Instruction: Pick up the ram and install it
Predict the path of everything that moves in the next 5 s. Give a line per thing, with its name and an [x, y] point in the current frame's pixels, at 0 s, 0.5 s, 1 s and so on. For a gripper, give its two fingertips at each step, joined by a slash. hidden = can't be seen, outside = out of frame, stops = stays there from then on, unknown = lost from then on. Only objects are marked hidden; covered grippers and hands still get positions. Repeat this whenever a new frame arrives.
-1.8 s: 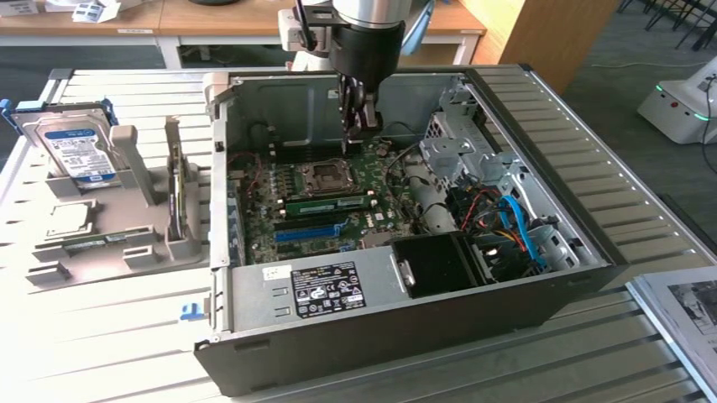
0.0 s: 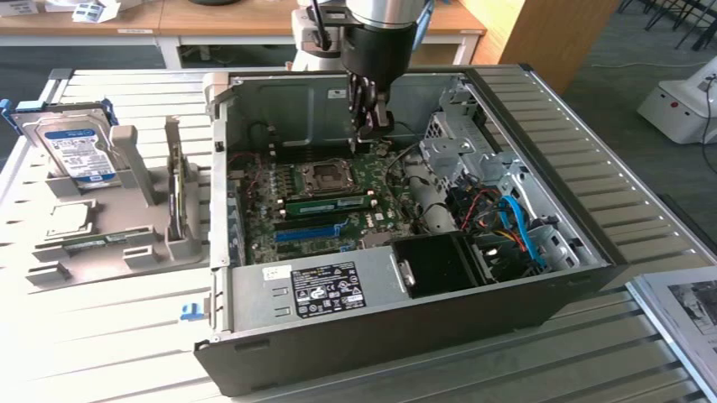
black robot gripper: [362, 153]/[361, 150] [366, 153]/[365, 150] [371, 153]/[370, 150] [375, 153]/[374, 149] [379, 152]/[378, 148] stops

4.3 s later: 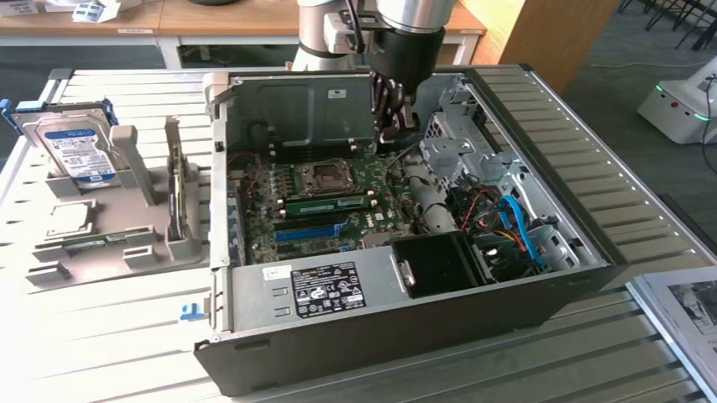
black robot gripper: [383, 153]/[382, 150] [383, 155]/[382, 152] [382, 157]/[381, 153] [382, 159]/[381, 155] [381, 161]/[380, 158] [380, 163]/[379, 160] [380, 166]/[379, 162] [380, 167]/[379, 164] stops

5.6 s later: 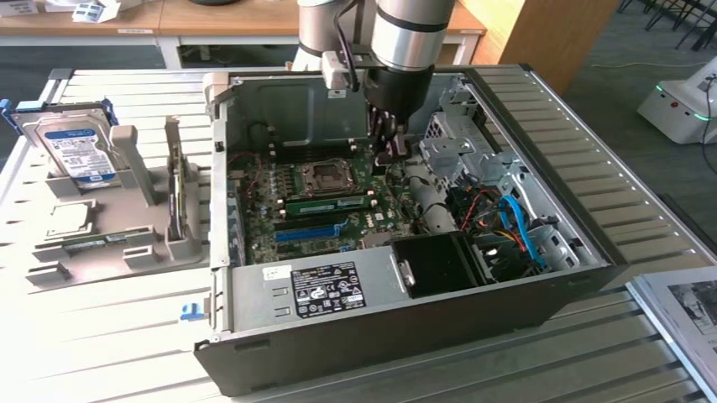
black robot gripper: [379, 175]/[378, 171] [378, 177]/[377, 173] [378, 178]/[376, 175] [377, 180]/[376, 176] [377, 181]/[375, 178] [376, 182]/[375, 179] [376, 184]/[375, 181] stops

